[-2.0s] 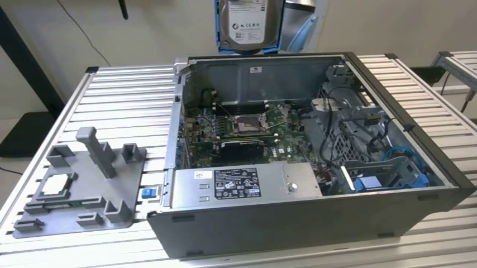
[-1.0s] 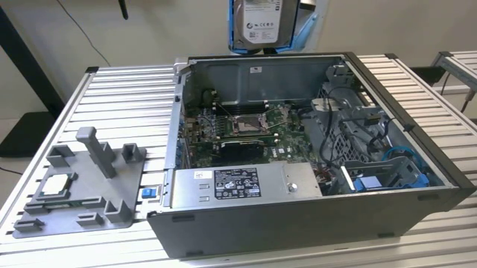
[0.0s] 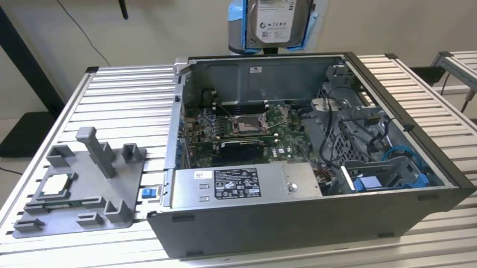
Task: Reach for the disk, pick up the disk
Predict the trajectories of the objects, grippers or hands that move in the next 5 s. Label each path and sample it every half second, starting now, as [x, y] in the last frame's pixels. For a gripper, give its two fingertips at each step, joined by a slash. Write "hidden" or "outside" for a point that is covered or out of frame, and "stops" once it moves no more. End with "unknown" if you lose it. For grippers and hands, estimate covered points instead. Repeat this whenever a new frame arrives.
hard disk in blue caddy: [279, 7] [288, 6] [296, 6] [302, 6] [307, 5] [315, 5] [326, 4] [337, 4] [346, 3] [354, 3] [362, 3]
gripper: [260, 0]/[260, 0] outside outside outside outside outside outside outside outside outside outside

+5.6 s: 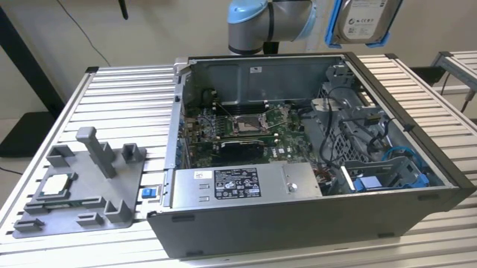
hard disk in blue caddy: [371, 2] [372, 3] [374, 3] [375, 4] [378, 5] [382, 7] [385, 10] [389, 12] [393, 15] [398, 19] [403, 22]
gripper: outside outside outside outside [361, 1]/[361, 1] [366, 5]/[366, 5] [370, 8]/[370, 8] [374, 11]/[374, 11] [378, 15]/[378, 15] [383, 19]/[383, 19] [388, 24]/[388, 24]

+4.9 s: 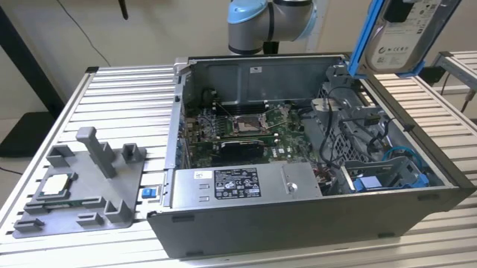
hard disk in blue caddy: [402, 22] [405, 25] [408, 28] [411, 31] [413, 34] [415, 38] [421, 42] [431, 51] [441, 63] [440, 71] [439, 77]
gripper: [387, 23]/[387, 23] [391, 27]/[391, 27] [394, 32]/[394, 32] [395, 35]/[395, 35] [396, 38]/[396, 38] [397, 42]/[397, 42] [403, 49]/[403, 49] [413, 58]/[413, 58] [421, 69]/[421, 69] [422, 80]/[422, 80] [416, 87]/[416, 87]

